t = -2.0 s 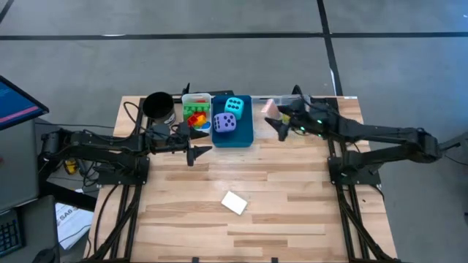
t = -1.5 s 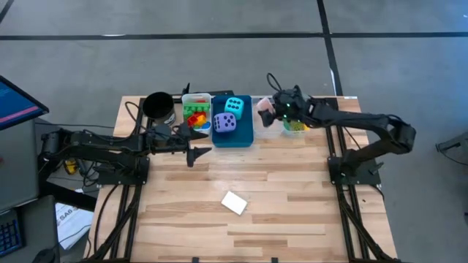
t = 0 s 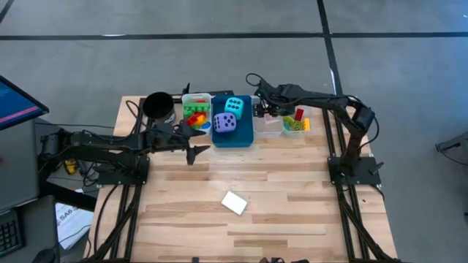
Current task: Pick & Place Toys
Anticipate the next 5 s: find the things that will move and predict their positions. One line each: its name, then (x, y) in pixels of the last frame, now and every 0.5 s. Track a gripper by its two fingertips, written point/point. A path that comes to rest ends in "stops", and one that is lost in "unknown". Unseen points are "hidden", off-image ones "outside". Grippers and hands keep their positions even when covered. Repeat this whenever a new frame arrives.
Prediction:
red card deck: (270, 115) (269, 115) (269, 116) (267, 122) stops
robot's right gripper: (261, 114)/(275, 113) (261, 114)/(274, 115) (260, 115)/(273, 116) (258, 122)/(271, 122) (256, 123)/(270, 122) (256, 121)/(270, 120) (258, 119)/(273, 116) (250, 135)/(264, 127) (247, 158)/(261, 144) (242, 172)/(255, 157) (217, 192)/(224, 174)

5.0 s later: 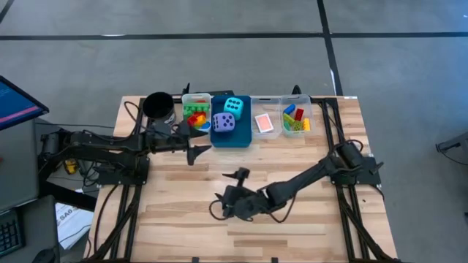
robot's left gripper: (208, 134)/(212, 145) (208, 135)/(211, 147) (209, 131)/(212, 144) (208, 133)/(212, 145) (210, 140)/(211, 153) (216, 170)/(213, 185) (219, 186)/(214, 200) (224, 188)/(218, 203) (228, 188)/(221, 205) (229, 191)/(222, 207) (232, 194)/(224, 210)
robot's right gripper: (217, 192)/(224, 174) (230, 192)/(237, 175) (255, 188)/(262, 172) (249, 200)/(250, 184) (241, 201)/(243, 184) (240, 194)/(244, 178) (241, 193)/(246, 178) stops

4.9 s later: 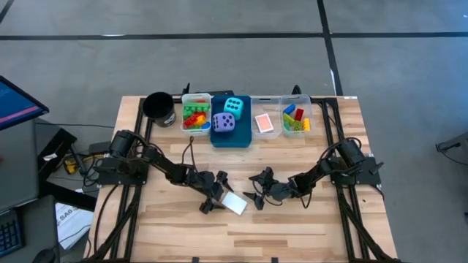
white card box: (234, 202) (234, 205) (231, 198) (229, 190) (227, 183) stops
robot's left gripper: (232, 193)/(224, 210) (230, 196)/(224, 208) (231, 195)/(225, 206) (222, 187)/(217, 199) (222, 175)/(219, 188) stops
robot's right gripper: (243, 192)/(249, 179) (243, 192)/(249, 179) (243, 192)/(249, 179) (244, 194)/(248, 176) (243, 190)/(247, 172) (240, 194)/(242, 175) (236, 191)/(240, 172) (236, 187)/(241, 169) (235, 190)/(239, 171) stops

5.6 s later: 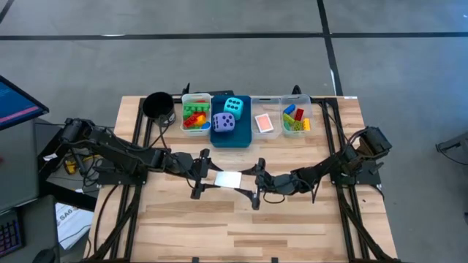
white card box: (228, 179) (228, 179) (228, 179) (228, 177) (228, 167) (230, 149) (242, 130) (261, 114) (265, 112) (265, 120) (261, 126)
robot's left gripper: (223, 173)/(220, 186) (223, 171)/(221, 186) (223, 169)/(220, 188) (208, 150)/(208, 170) (193, 131)/(202, 148) (199, 137)/(207, 153) stops
robot's right gripper: (234, 188)/(237, 173) (234, 188)/(237, 173) (234, 188)/(237, 173) (234, 186)/(237, 172) (233, 176)/(237, 163) (232, 161)/(238, 149) (241, 139)/(252, 131) (258, 122)/(272, 119) (258, 112)/(271, 111) (257, 116)/(270, 113) (251, 122)/(266, 117)

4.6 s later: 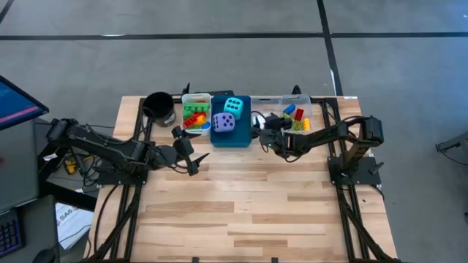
robot's left gripper: (201, 135)/(209, 152) (202, 135)/(209, 152) (194, 143)/(199, 161) (177, 158)/(174, 177) (173, 156)/(168, 176) (177, 166)/(170, 185) (178, 167)/(171, 186) (180, 170)/(173, 188) stops
robot's right gripper: (256, 116)/(270, 113) (244, 131)/(258, 123) (251, 188)/(254, 171) (273, 183)/(274, 167) (279, 182)/(276, 166) (279, 181)/(276, 165) (280, 174)/(278, 161) (293, 182)/(285, 167) (304, 177)/(296, 162) stops

